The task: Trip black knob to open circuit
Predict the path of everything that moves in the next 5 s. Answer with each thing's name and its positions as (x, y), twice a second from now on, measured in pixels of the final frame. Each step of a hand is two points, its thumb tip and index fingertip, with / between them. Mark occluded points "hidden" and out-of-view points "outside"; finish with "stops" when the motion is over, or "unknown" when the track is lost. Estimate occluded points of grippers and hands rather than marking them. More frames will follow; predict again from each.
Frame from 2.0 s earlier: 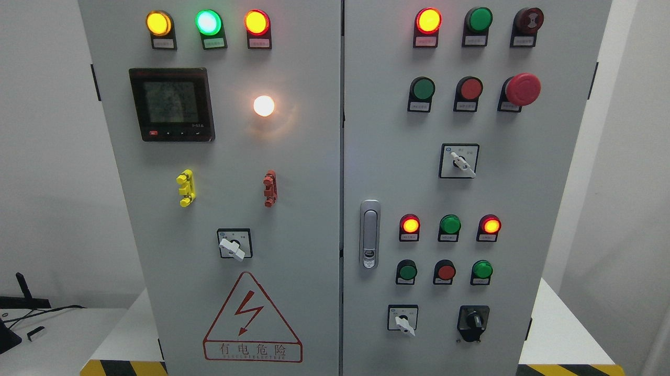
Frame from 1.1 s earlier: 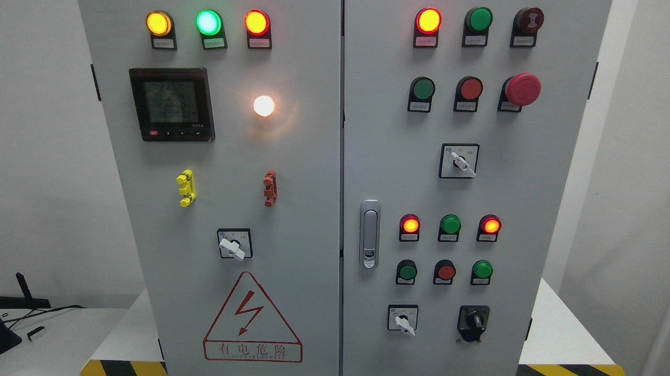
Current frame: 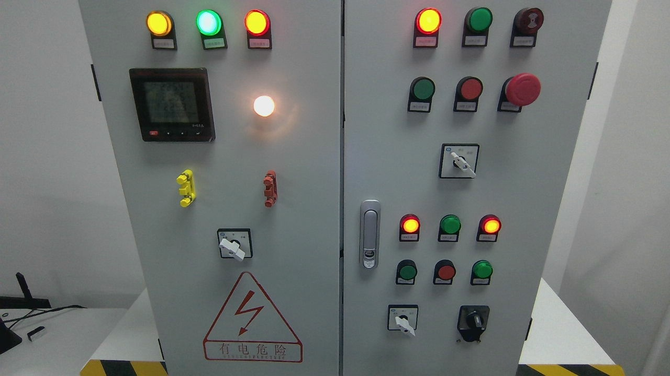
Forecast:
grey robot hand: outside outside outside outside outside outside outside outside (491, 362)/(498, 357) (482, 353)/(490, 347) (484, 349)/(495, 340)

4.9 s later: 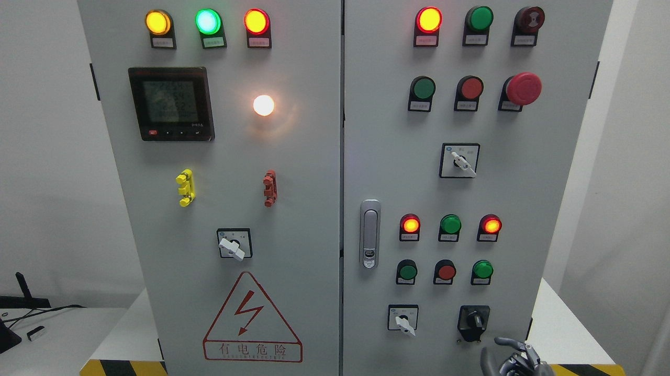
grey robot hand: (485, 350)/(495, 341) (483, 346)/(494, 335) (479, 341)/(490, 334) (477, 338)/(486, 333) (475, 337)/(485, 333) (474, 336)/(483, 332) (472, 335)/(482, 331) (471, 335)/(481, 332) (470, 334)/(479, 332) stops

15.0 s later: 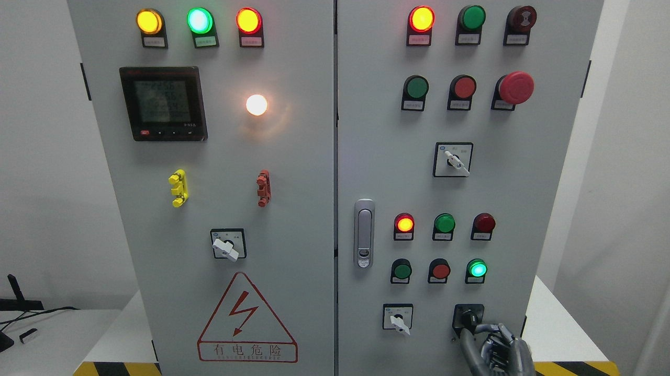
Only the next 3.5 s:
grey robot hand: (465, 331)/(475, 329) (467, 332)/(477, 329) (470, 333)/(480, 329) (478, 334)/(485, 330) (486, 357)/(494, 341) (498, 373)/(505, 367) outside outside

